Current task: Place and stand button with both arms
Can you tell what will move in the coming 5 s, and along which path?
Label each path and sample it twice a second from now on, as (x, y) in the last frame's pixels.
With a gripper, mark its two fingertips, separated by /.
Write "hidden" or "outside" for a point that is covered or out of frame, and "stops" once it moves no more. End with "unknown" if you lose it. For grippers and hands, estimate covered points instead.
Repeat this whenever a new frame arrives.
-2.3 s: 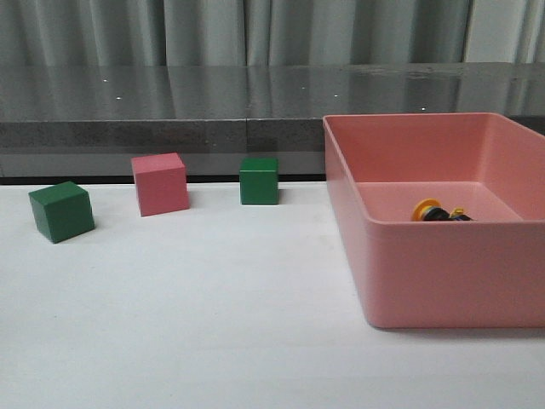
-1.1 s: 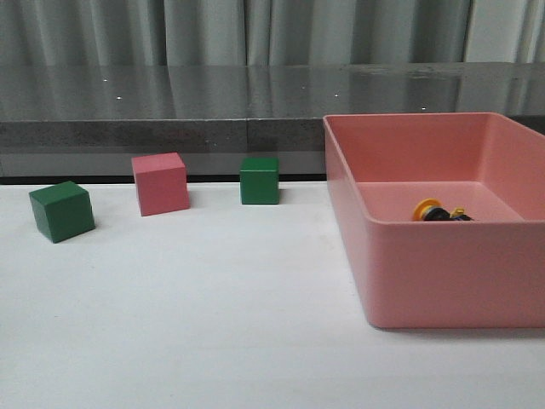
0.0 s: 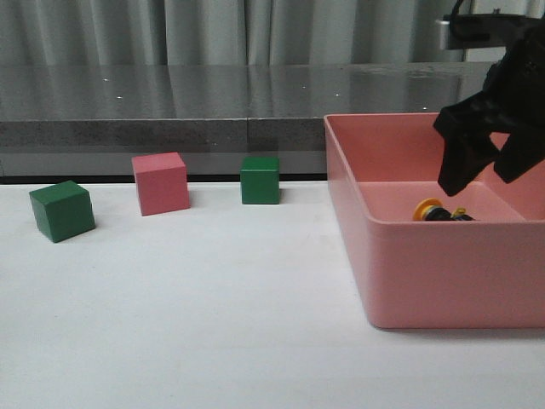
yellow-capped push button: (446, 222) (448, 222) (411, 112) (232, 105) (191, 213) (192, 245) (192, 251) stops
robot's right gripper: (452, 188)/(498, 181) (448, 245)/(485, 238) (427, 132)/(450, 131) (225, 103)/(239, 96) (204, 245)/(213, 227) (202, 259)/(217, 226) (244, 65)/(249, 62) outside outside stops

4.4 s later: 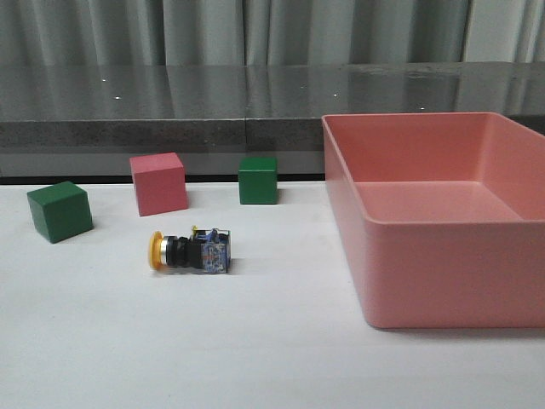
yellow-capped push button: (192, 251) (192, 251) (192, 251) (192, 251) (192, 251) (192, 251) (184, 226) (166, 166) (138, 168) (140, 206) (141, 224)
robot's left gripper: outside outside (11, 140)/(38, 156) (64, 121)/(84, 148) (170, 171)/(175, 198) (187, 225)/(191, 255) (186, 255)/(189, 273) (159, 171)/(157, 189) (114, 156)/(97, 178) (138, 189)/(115, 208) (144, 202)/(122, 221)

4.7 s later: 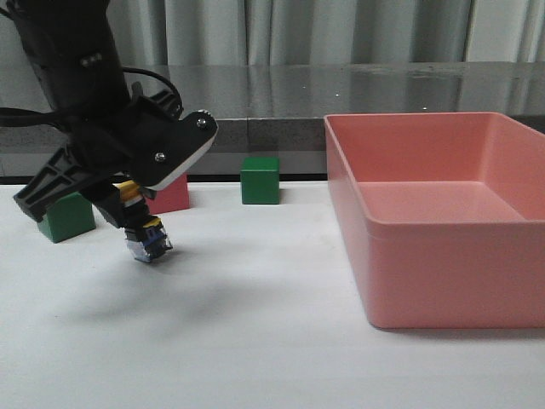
robot's left gripper: (143, 200)/(120, 219) (145, 201)/(121, 222) (154, 192)/(119, 222) (47, 116)/(26, 139) outside outside stops

